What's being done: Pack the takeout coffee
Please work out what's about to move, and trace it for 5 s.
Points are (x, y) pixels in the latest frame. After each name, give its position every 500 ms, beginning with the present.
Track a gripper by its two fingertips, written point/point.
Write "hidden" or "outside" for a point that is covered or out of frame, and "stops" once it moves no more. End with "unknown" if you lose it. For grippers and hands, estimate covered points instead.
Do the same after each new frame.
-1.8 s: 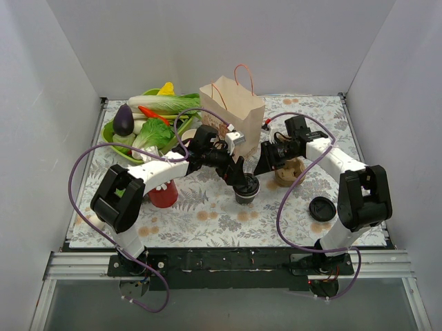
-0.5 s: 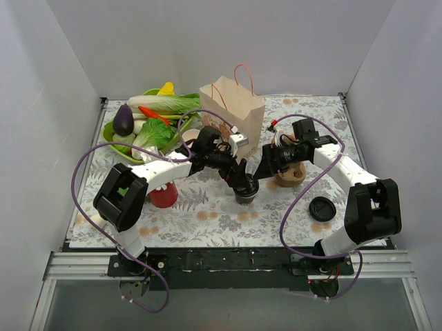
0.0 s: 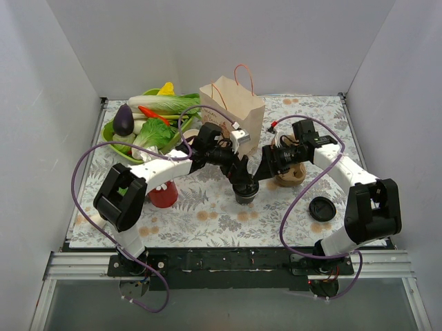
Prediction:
dark coffee cup with black lid: (246, 189) (246, 189) (246, 189) (247, 191) (248, 193) (249, 195) (249, 197) stops
robot's left gripper: (243, 168)/(252, 182) (235, 164)/(247, 176) (230, 169)/(243, 180) (232, 169)/(245, 180) (232, 174)/(244, 185) (234, 176)/(245, 186) (236, 178)/(246, 187) (237, 180)/(246, 189) (238, 181)/(246, 191) (239, 178)/(247, 189) (238, 177)/(246, 189)
robot's right gripper: (253, 178)/(264, 175) (250, 182)/(261, 180) (251, 183)/(261, 180) (252, 186)/(262, 183) (250, 189)/(256, 187) (252, 191)/(254, 188) (253, 192)/(252, 189) (253, 193)/(252, 189) (252, 193)/(250, 190) (251, 188)/(249, 179) (256, 192)/(255, 186)

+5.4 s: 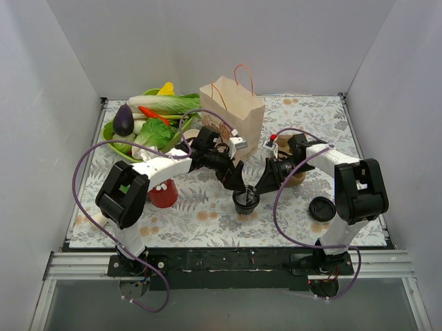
dark coffee cup with black lid: (246, 200) (245, 202) (245, 205) (244, 208) (243, 211) (243, 210) (243, 207) (243, 209) stops
robot's left gripper: (237, 178)/(246, 190) (237, 180)/(245, 192) (238, 184)/(244, 197) (238, 186)/(244, 199) (239, 190)/(244, 202) (240, 185)/(245, 199) (239, 180)/(245, 195) (239, 177)/(245, 194) (231, 178)/(240, 193) (230, 184)/(239, 197) (232, 188)/(239, 200)
robot's right gripper: (255, 192)/(255, 189) (254, 194)/(254, 192) (254, 199)/(254, 198) (254, 203)/(253, 200) (252, 208)/(252, 204) (252, 203)/(252, 192) (256, 203)/(254, 189) (252, 208)/(247, 188) (249, 214)/(242, 193) (248, 215)/(241, 194) (246, 217)/(239, 196)

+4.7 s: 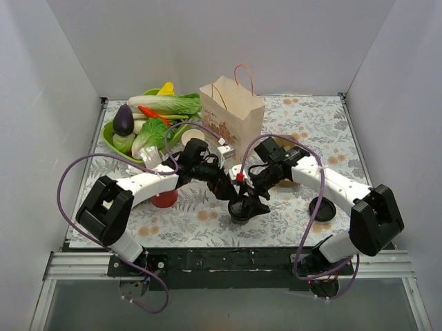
dark coffee cup with black lid: (240, 210) (240, 210) (239, 210) (241, 207) (254, 190) (289, 155) (332, 148) (346, 157) (348, 163) stops
robot's left gripper: (231, 186)/(239, 198) (232, 188)/(240, 200) (235, 190)/(242, 201) (235, 189)/(241, 200) (216, 161)/(227, 172) (218, 156)/(228, 167) (219, 155)/(229, 165) (219, 155)/(229, 165) (218, 156)/(229, 166) (219, 148)/(230, 158) (214, 141)/(227, 153)
robot's right gripper: (247, 216)/(239, 195) (246, 217)/(240, 195) (245, 218)/(240, 196) (245, 216)/(239, 195) (261, 205)/(259, 185) (286, 167)/(294, 151) (338, 149)/(356, 144) (348, 158)/(367, 156) (344, 162)/(364, 161) (351, 149)/(376, 147) (288, 147)/(302, 143)

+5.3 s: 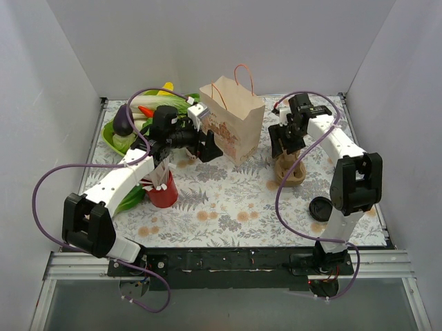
brown cardboard cup carrier: (288, 160) (288, 160) (288, 160) (288, 160) (292, 151) (294, 141) (287, 157) (279, 207) (292, 220) (308, 219) (311, 226)
robot's left gripper: (209, 139)/(223, 153) (208, 142)/(222, 154) (208, 142)/(222, 155) (208, 142)/(222, 155) (208, 142)/(222, 155) (209, 144)/(223, 157) (211, 147)/(224, 161) (206, 149)/(220, 164) (206, 151)/(220, 166) (207, 155)/(221, 169) (208, 155)/(221, 169)
robot's right gripper: (274, 156)/(288, 153) (279, 155)/(293, 152) (284, 157)/(295, 155) (284, 161)/(295, 159) (286, 160)/(294, 159) (292, 136)/(299, 135) (289, 160)/(294, 154) (278, 218)/(277, 211) (294, 225)/(293, 216) (312, 221)/(311, 213) (318, 233)/(312, 217)

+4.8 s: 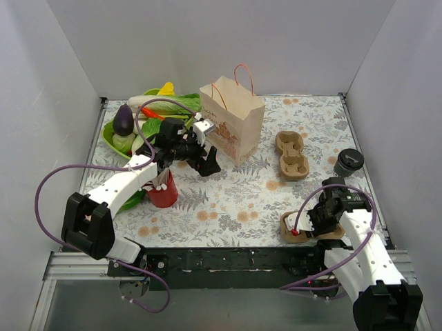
paper bag with orange handles: (232, 120) (232, 120) (232, 120) (232, 120) (240, 126) (241, 149) (235, 163) (233, 161) (233, 163) (231, 163) (228, 162)
robot's left gripper: (207, 155)/(221, 169) (210, 133)/(225, 148) (188, 81)/(214, 90) (183, 74)/(210, 85) (177, 42)/(207, 55) (198, 62)/(222, 80) (217, 105)/(229, 124) (209, 97)/(225, 116) (205, 110)/(217, 129) (219, 125)/(224, 138) (226, 133)/(226, 133)
robot's right gripper: (317, 230)/(313, 221) (304, 200)/(301, 176) (238, 132)/(243, 111) (230, 118)/(234, 109) (245, 122)/(245, 122) (259, 158)/(259, 158) (252, 163)/(252, 163) (252, 165)/(252, 165) (250, 168)/(250, 168) (249, 168)/(249, 168) (246, 169)/(246, 169)

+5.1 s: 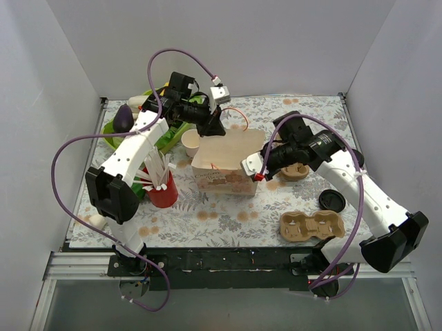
brown cardboard cup carrier: (311, 226) (311, 226) (311, 226) (311, 226) (311, 227) (311, 227) (311, 224) (311, 213) (296, 159) (280, 121) (263, 106)
paper bag with orange handles: (228, 162) (233, 169) stops
robot's left gripper: (226, 133)/(226, 134) (223, 140)/(223, 141) (224, 143)/(224, 143) (224, 143)/(224, 143) (224, 142)/(225, 143) (224, 143)/(225, 143) (224, 141)/(225, 146) (221, 123)/(231, 141) (191, 41)/(219, 46) outside outside
robot's right gripper: (248, 171)/(246, 167) (289, 178)/(289, 163) (310, 220)/(308, 209) (316, 227)/(313, 216) (317, 231)/(313, 219) (316, 232)/(313, 222) (316, 229)/(314, 221) (314, 219)/(313, 211) (300, 161)/(302, 153) (282, 127)/(286, 118) (270, 112)/(273, 103)

